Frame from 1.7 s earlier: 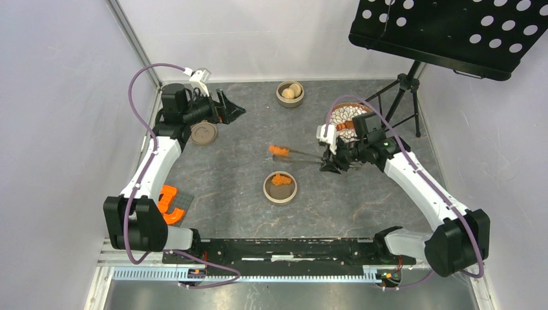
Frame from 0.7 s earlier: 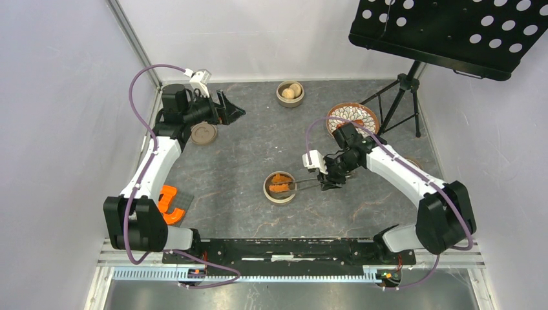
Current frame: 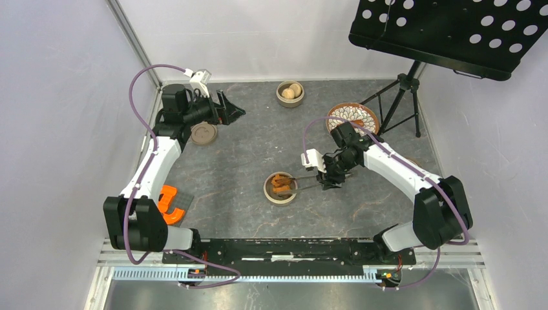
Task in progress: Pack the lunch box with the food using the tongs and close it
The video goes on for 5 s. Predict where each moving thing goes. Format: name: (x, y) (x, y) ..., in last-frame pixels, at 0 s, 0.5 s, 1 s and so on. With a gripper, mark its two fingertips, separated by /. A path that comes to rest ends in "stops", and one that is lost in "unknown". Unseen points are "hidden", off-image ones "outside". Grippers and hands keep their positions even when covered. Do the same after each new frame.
metal tongs: (312, 182) (315, 159) (335, 135) (348, 128) (353, 128) (352, 126) (351, 125) (350, 123) (353, 116) (360, 125) (354, 132)
small red-brown meat piece: hidden (341, 127) hidden (341, 127) (341, 127) (341, 127) (339, 126) (336, 124) (338, 114) (350, 106) (340, 109)
robot's right gripper: (322, 188)/(320, 179) (319, 179)/(317, 169) (334, 140)/(338, 131) (359, 138)/(362, 129) (371, 139)/(375, 130) (373, 139)/(377, 129) (375, 135)/(379, 126) (370, 134)/(372, 129) (361, 132)/(365, 127) (363, 143)/(369, 142) (353, 143)/(358, 142)

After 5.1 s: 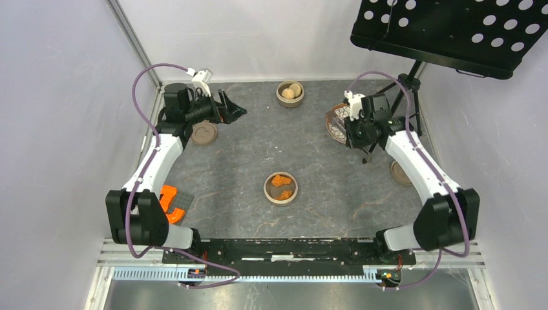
metal tongs: (352, 134) (318, 167) (312, 188) (313, 185) (335, 153) (352, 133) (357, 128) stops
small red-brown meat piece: (336, 110) (281, 160) (273, 190) stops
robot's right gripper: (347, 144)/(351, 142) (321, 176)/(322, 171) (318, 193)/(317, 188) (318, 196)/(318, 187) (322, 168)/(325, 161) (347, 143)/(355, 142) (351, 139)/(362, 141) (348, 138)/(361, 141) (348, 140)/(360, 143) (346, 141)/(357, 144) (351, 142)/(357, 143)

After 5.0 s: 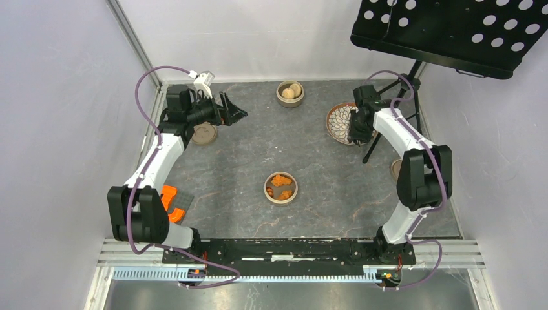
metal tongs: (358, 127) (354, 126) (334, 135) (313, 168) (311, 176) (309, 177) (308, 175) (312, 151) (333, 131) (347, 135) (349, 141)
red sausage: hidden hidden (291, 127) (279, 174) (280, 183) stops
robot's right gripper: (352, 141)/(358, 142) (349, 139)/(355, 138) (335, 141)/(339, 138) (323, 174)/(321, 168) (323, 182)/(320, 176) (319, 176)/(317, 170) (320, 177)/(316, 168) (315, 160)/(315, 151) (329, 136)/(334, 133) (346, 140)/(353, 140) (343, 146)/(354, 147)

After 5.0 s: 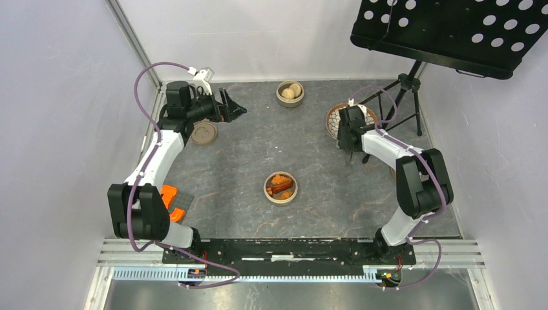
round brown lid: (406, 171) (406, 171) (406, 171) hidden (408, 173) (408, 173) (408, 174) (408, 176) (383, 147) (326, 140) (292, 148)
robot's left gripper: (230, 108)/(245, 110) (230, 108)/(245, 110) (230, 108)/(245, 110) (230, 108)/(245, 109) (230, 108)/(245, 109) (231, 108)/(246, 110) (231, 108)/(246, 110) (231, 108)/(246, 109) (232, 108)/(247, 111) (254, 119)/(262, 140) (275, 148)/(270, 170)
robot's right gripper: (343, 146)/(354, 147) (338, 145)/(357, 147) (334, 138)/(356, 140) (339, 144)/(360, 131) (378, 166)/(395, 150) (391, 176)/(399, 168) (393, 180)/(396, 176) (394, 183)/(394, 183) (389, 157)/(389, 157) (332, 149)/(332, 149) (299, 161)/(299, 161)

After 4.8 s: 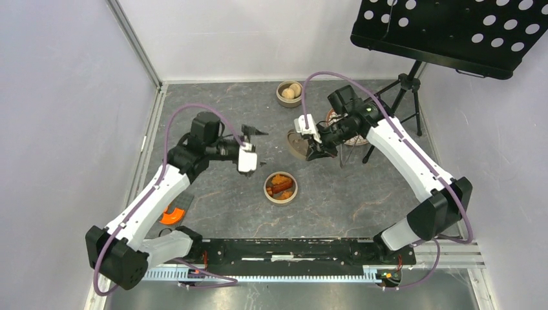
round brown lid: (297, 145) (286, 152) (278, 154) (274, 143) (273, 117) (271, 91) (274, 76) (281, 76) (285, 78) (288, 81) (289, 114)
robot's left gripper: (268, 135)/(266, 162) (277, 150)/(272, 169) (278, 149)/(274, 164) (275, 147)/(274, 152) (269, 121)/(271, 127) (261, 88)/(265, 93) (262, 77)/(267, 83) (270, 82)/(276, 88) (277, 85)/(282, 91) (263, 76)/(286, 101) (204, 71)/(232, 76)
robot's right gripper: (306, 158)/(306, 158) (294, 167)/(294, 167) (288, 167)/(288, 167) (285, 153)/(285, 153) (297, 122)/(307, 101) (295, 110)/(309, 89) (284, 106)/(295, 84) (282, 93)/(291, 78) (285, 86)/(289, 79) (292, 81)/(292, 81) (301, 119)/(301, 119)

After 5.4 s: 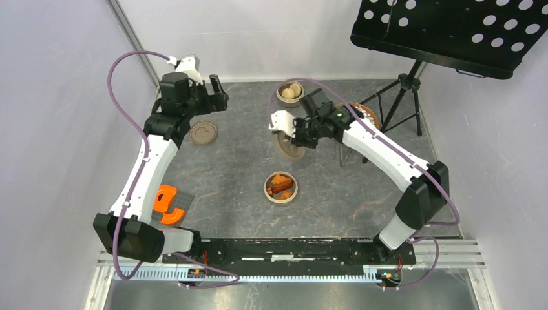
round brown lid: (290, 145) (285, 173) (282, 186) (280, 189) stops
robot's left gripper: (202, 99)/(226, 96) (190, 111)/(211, 101) (183, 118)/(204, 107) (183, 119)/(204, 108) (183, 120)/(205, 109) (185, 120)/(206, 110) (193, 114)/(213, 106) (193, 115)/(214, 107) stops
robot's right gripper: (296, 144)/(296, 144) (291, 169)/(291, 169) (287, 182)/(287, 182) (288, 183)/(288, 183) (286, 185)/(286, 182) (284, 185)/(283, 176) (286, 184)/(283, 167) (283, 193)/(279, 178) (284, 195)/(280, 179) (275, 188)/(273, 173) (275, 191)/(273, 179)

